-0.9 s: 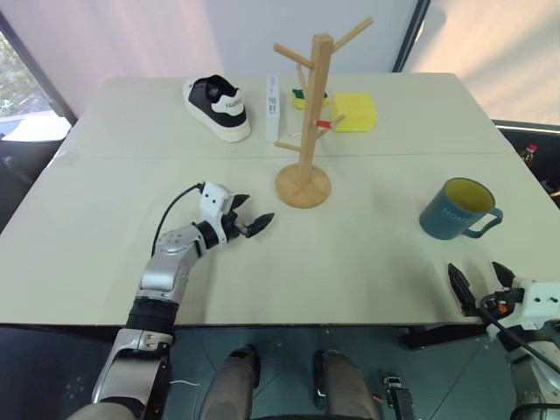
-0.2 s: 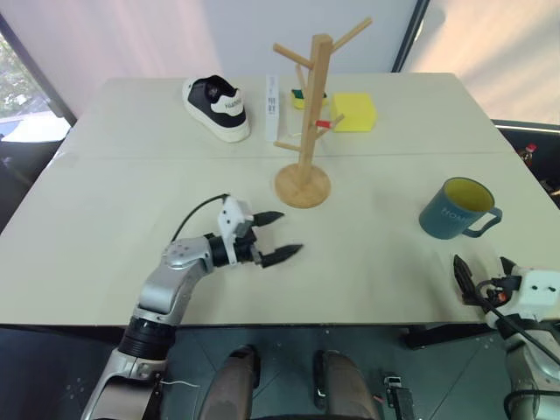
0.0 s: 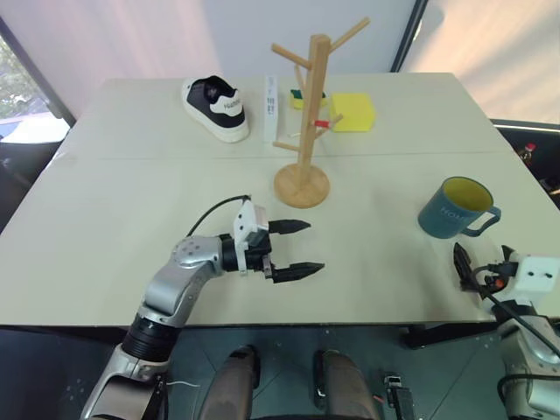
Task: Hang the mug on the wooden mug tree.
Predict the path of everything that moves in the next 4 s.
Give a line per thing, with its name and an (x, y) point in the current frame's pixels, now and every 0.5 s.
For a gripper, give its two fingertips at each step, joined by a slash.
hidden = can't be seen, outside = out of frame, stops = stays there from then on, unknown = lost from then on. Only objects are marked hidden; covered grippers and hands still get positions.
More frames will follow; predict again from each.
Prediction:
blue mug with yellow interior: (458, 208) (458, 208) (457, 209) (451, 214) (380, 192) (335, 164) (318, 154) (311, 151) (310, 153)
left gripper: (312, 225)/(326, 265) (319, 224)/(332, 266) (319, 221)/(333, 263) (316, 216)/(330, 259) (274, 181)/(292, 218) (238, 154)/(262, 188) (231, 148)/(256, 182) stops
right gripper: (456, 242)/(502, 245) (460, 231)/(506, 235) (470, 230)/(512, 234) (473, 225)/(493, 226) (402, 173)/(409, 168) (352, 136)/(357, 130) (334, 125)/(339, 119) (322, 125)/(326, 119) (340, 123)/(353, 88)

